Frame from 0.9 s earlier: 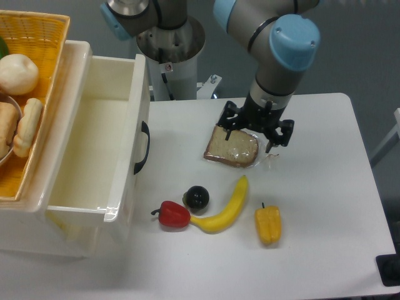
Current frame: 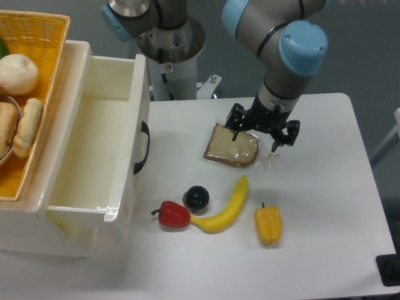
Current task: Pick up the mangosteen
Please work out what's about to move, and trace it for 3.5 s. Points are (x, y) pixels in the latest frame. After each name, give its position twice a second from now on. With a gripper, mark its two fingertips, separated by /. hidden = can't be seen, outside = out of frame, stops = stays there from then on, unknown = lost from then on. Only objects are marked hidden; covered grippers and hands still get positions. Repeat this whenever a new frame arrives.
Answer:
dark round mangosteen: (196, 198) (196, 198) (196, 198) (196, 198) (196, 198) (195, 198) (195, 198) (204, 197)
black robot gripper: (234, 140)/(273, 151) (216, 157)/(254, 167) (199, 175)/(235, 183) (185, 189)/(220, 196) (185, 192)/(215, 199) (184, 196)/(210, 201) (185, 197)/(208, 201) (194, 194)/(216, 199)

